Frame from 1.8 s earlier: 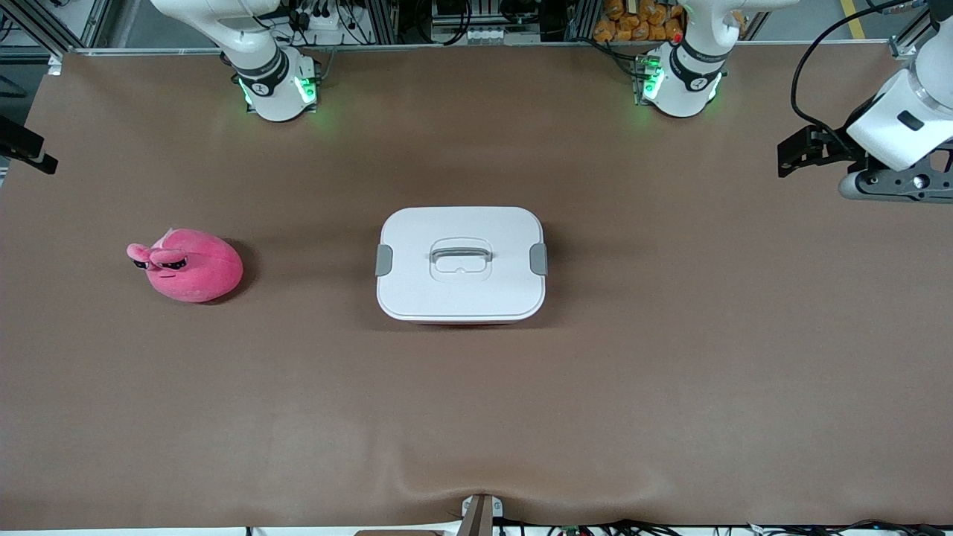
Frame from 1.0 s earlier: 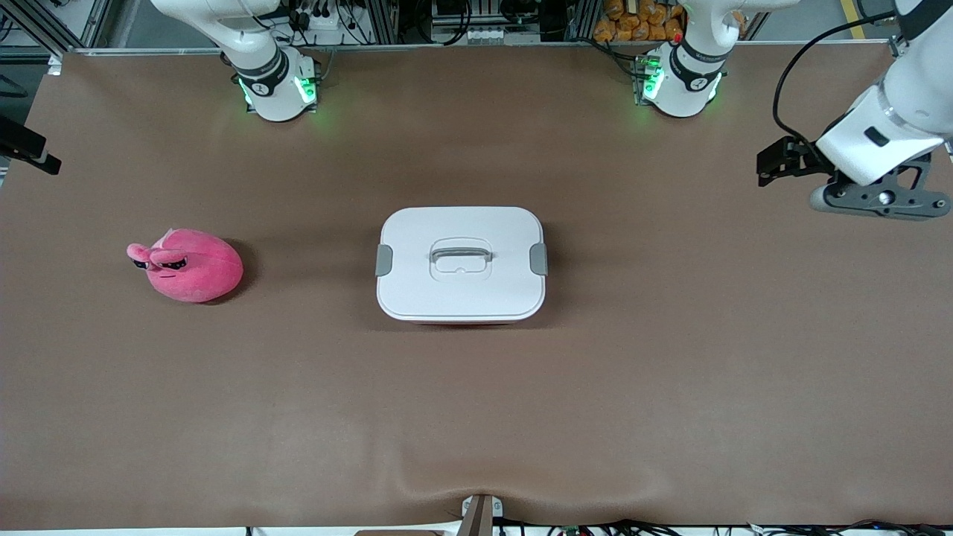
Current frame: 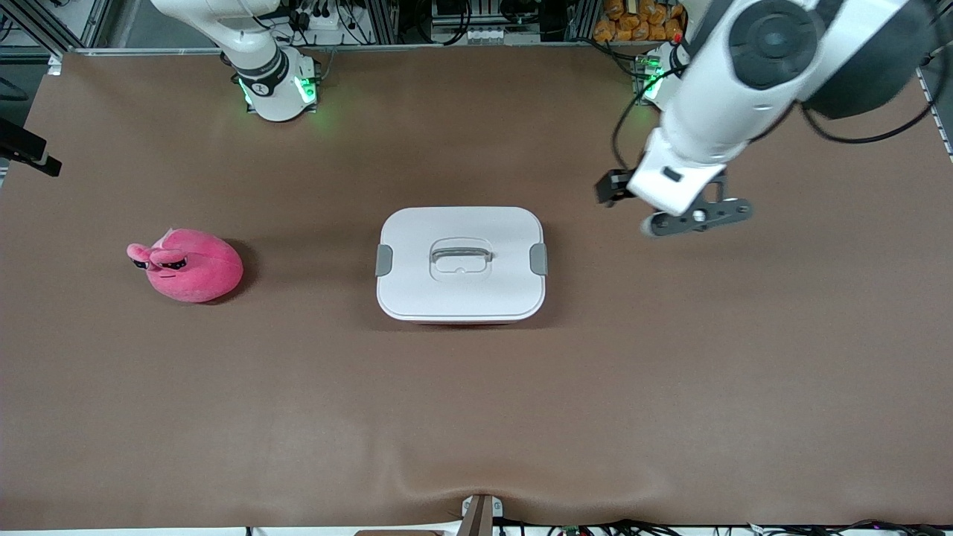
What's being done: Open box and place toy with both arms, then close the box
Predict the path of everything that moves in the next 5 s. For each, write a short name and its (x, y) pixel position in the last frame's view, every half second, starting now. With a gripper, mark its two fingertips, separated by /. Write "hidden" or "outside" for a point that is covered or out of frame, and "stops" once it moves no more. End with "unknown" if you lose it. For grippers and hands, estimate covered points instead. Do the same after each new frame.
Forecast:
white lid with grey handle: (462, 264) (462, 264) (462, 264) (462, 264) (462, 264) (462, 264) (462, 264) (460, 266) (462, 265) (474, 262) (493, 257)
robot's left gripper: (615, 206)/(671, 196) (541, 222)/(584, 194) (496, 235)/(515, 192) (475, 251)/(471, 207) (466, 257)/(465, 216) (464, 250)/(463, 229) (463, 242)/(463, 239) (462, 243)/(462, 240) (461, 240)/(461, 238) (478, 235)/(478, 233) (497, 234)/(497, 231)
robot's right gripper: outside/(57, 170) outside/(58, 171) outside/(58, 171) outside/(57, 171) outside/(56, 171) outside/(58, 172) (1, 176)/(62, 177) (1, 176)/(62, 178) (5, 180)/(66, 182) (22, 188)/(81, 186) (39, 207)/(95, 195)

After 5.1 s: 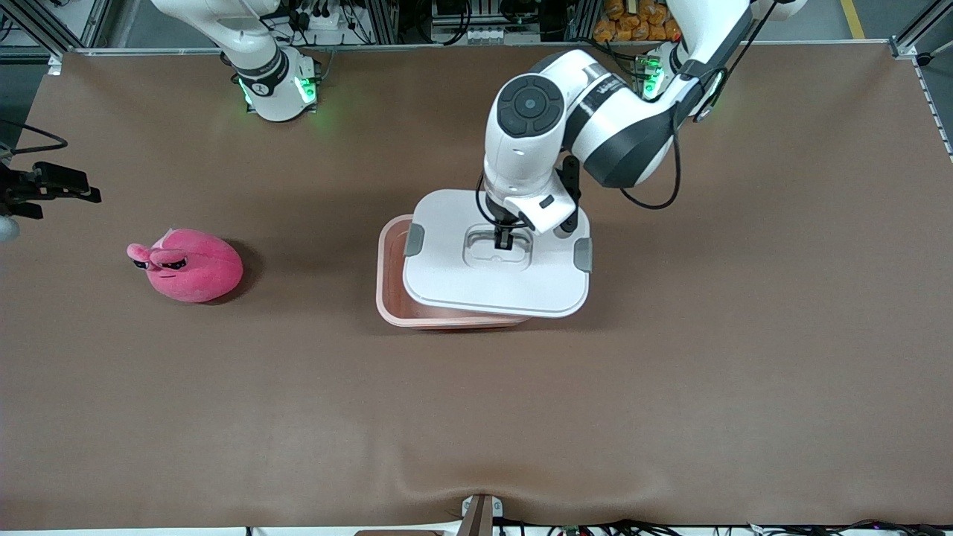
white lid with grey handle: (497, 253) (531, 247) (583, 266) (678, 290) (706, 295) stops
pink plush toy: (189, 265) (189, 265) (189, 265) (189, 265) (189, 265) (189, 265) (189, 265) (189, 266) (188, 267) (178, 261) (174, 250)
robot's left gripper: (503, 230)/(503, 227) (537, 225)/(538, 222) (588, 244)/(588, 241) (691, 270)/(691, 267) (720, 276)/(720, 273) stops
robot's right gripper: (42, 211)/(97, 196) (65, 232)/(114, 208) (100, 250)/(138, 217) (123, 265)/(151, 226) (142, 279)/(162, 237) (155, 283)/(170, 241) (159, 285)/(170, 243) (168, 278)/(174, 251) (163, 266)/(165, 259) (145, 255)/(148, 249) (142, 242)/(146, 237)

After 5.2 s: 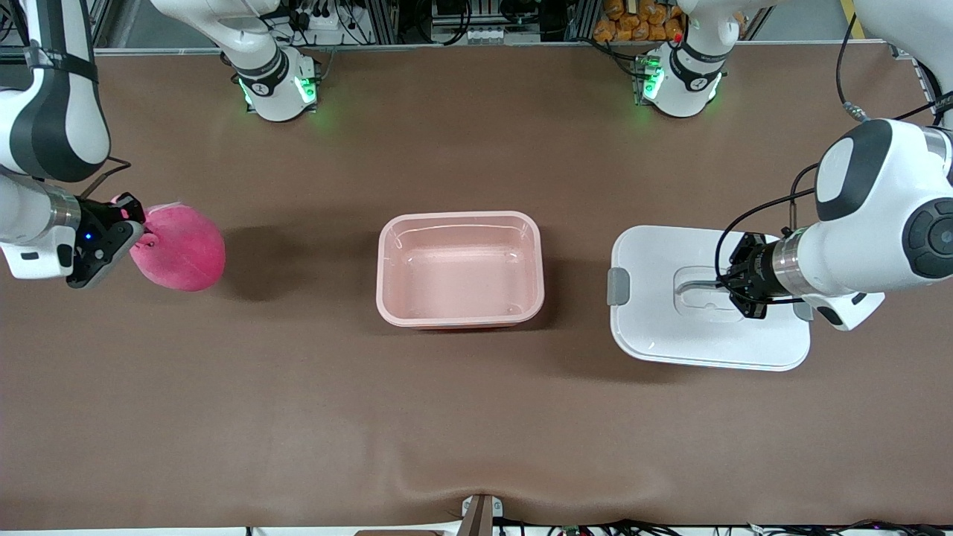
white lid with grey handle: (710, 298) (724, 300) (738, 303) (752, 305) stops
pink plush toy: (174, 246) (218, 237) (263, 228) (307, 219) (344, 216) (388, 231) (409, 252) (421, 261) (433, 268) (443, 273) (455, 275)
robot's left gripper: (725, 281)/(725, 278) (759, 287)/(759, 284) (767, 288)/(767, 285) stops
robot's right gripper: (142, 236)/(146, 231) (178, 219)/(184, 216) (227, 215)/(233, 213) (278, 204)/(284, 202) (313, 198)/(320, 197) (365, 221)/(372, 221) (392, 241)/(398, 241) (408, 249)/(415, 249) (420, 257)/(426, 257) (439, 269)/(444, 269) (458, 274)/(464, 275)

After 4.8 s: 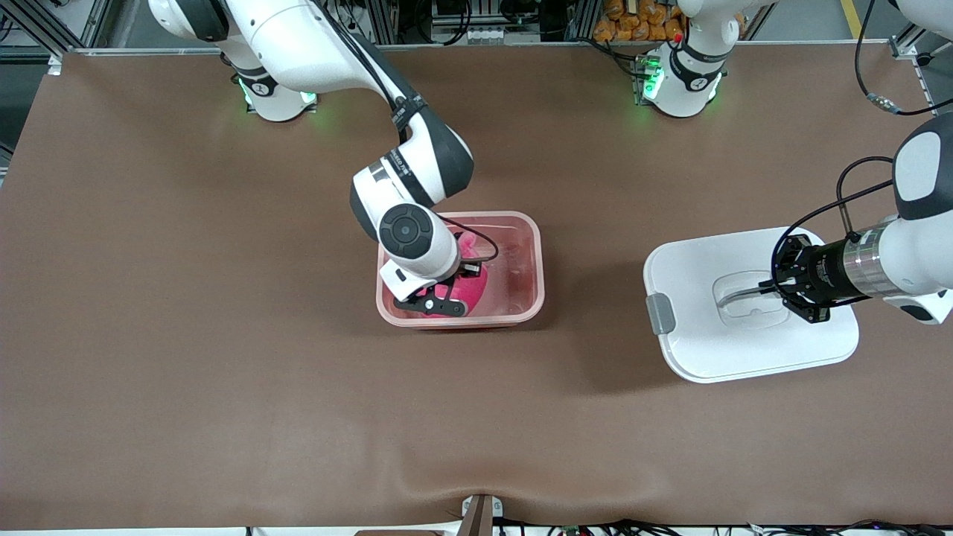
white lid with grey handle: (752, 304) (752, 304) (752, 304) (752, 304) (737, 302) (700, 295) (653, 282) (611, 274) (549, 269) (512, 269) (476, 268)
robot's left gripper: (768, 285)/(767, 282) (768, 285)/(767, 282) (768, 285)/(767, 282) (768, 285)/(767, 282) (765, 285)/(764, 282) (712, 276)/(712, 273) (667, 267)/(667, 263) (616, 255)/(616, 252) (542, 247)/(542, 244) (492, 238)/(492, 235) (480, 245)/(480, 243)
robot's right gripper: (451, 273)/(456, 273) (474, 277)/(479, 278) (489, 279)/(494, 280) (487, 280)/(497, 281) (473, 277)/(512, 283) (470, 273)/(512, 280) (442, 275)/(487, 284) (359, 277)/(408, 291) (269, 272)/(315, 293) (194, 247)/(241, 266) (118, 213)/(167, 227)

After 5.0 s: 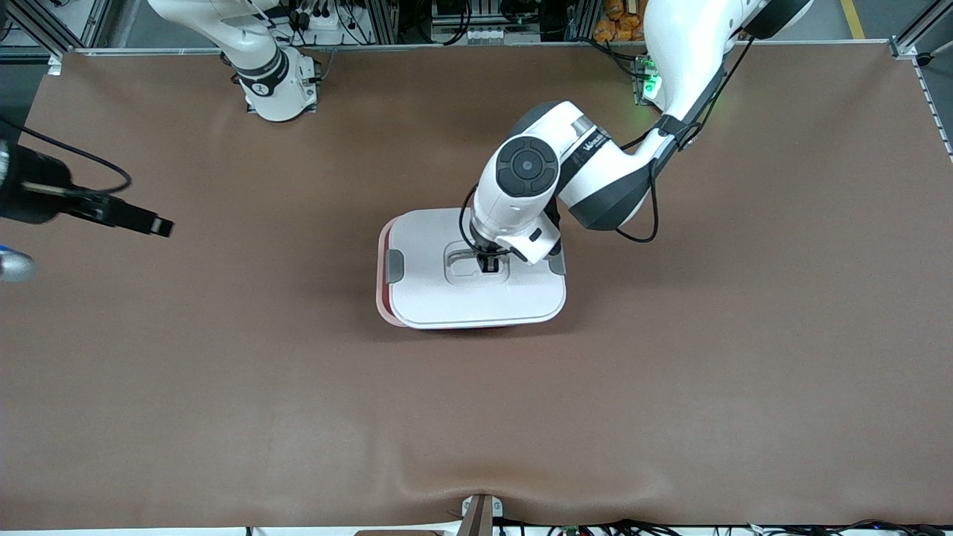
white lid with grey handle: (476, 268) (464, 268) stops
robot's left gripper: (480, 245)/(480, 243) (467, 245)/(467, 243) (464, 250)/(464, 247) (462, 251)/(462, 248) (462, 249)/(462, 246) (460, 247)/(459, 244) (455, 243)/(455, 240) (457, 246)/(457, 243) stops
robot's right gripper: (123, 214)/(171, 229) (41, 183)/(99, 191) (3, 156)/(68, 163) (20, 164)/(83, 169) (10, 150)/(74, 158) (17, 146)/(80, 152) (6, 146)/(69, 154) (1, 151)/(66, 155) stops

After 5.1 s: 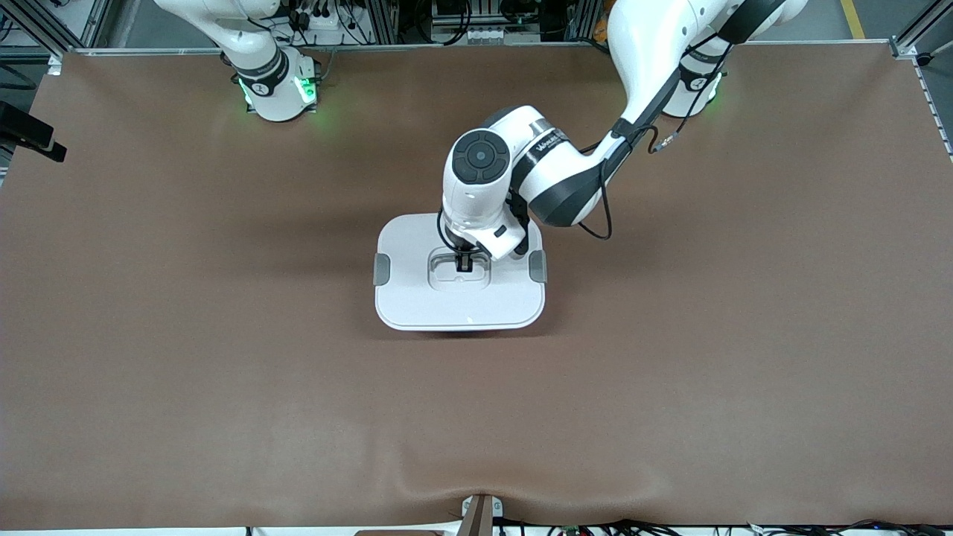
robot's left gripper: (461, 251)/(461, 248) (462, 251)/(462, 249) (462, 265)/(462, 235) (461, 272)/(461, 229) (487, 286)/(495, 241) (630, 315)/(645, 264) (673, 283)/(701, 238) (718, 233)/(761, 201) (754, 211)/(811, 198) (775, 197)/(839, 200) (801, 178)/(868, 182)

